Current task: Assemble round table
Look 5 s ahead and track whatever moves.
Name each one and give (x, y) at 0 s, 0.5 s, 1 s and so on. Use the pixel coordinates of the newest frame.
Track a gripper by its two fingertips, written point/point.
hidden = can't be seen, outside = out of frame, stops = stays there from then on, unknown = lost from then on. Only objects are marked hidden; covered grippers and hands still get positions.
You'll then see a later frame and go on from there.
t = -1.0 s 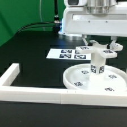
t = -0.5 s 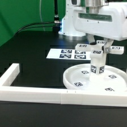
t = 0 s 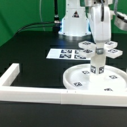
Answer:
gripper: (98, 48)/(100, 53) (99, 48)/(101, 54) (100, 41)/(106, 47) (95, 42)/(113, 46) (94, 43)/(116, 44) (93, 43)/(117, 41) (94, 44)/(115, 40) (103, 46)/(112, 40) (105, 48)/(106, 40) (109, 50)/(102, 41) (104, 50)/(96, 41)

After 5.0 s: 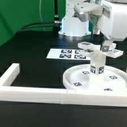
gripper: (104, 50)/(96, 41) (100, 52)/(95, 43) (100, 55)/(95, 46) (99, 54)/(96, 47) (96, 53)/(98, 48) (93, 52)/(104, 48) (90, 51)/(105, 49) (91, 50)/(108, 50) (94, 49)/(108, 51) (95, 49)/(105, 52) (94, 41)/(108, 46)

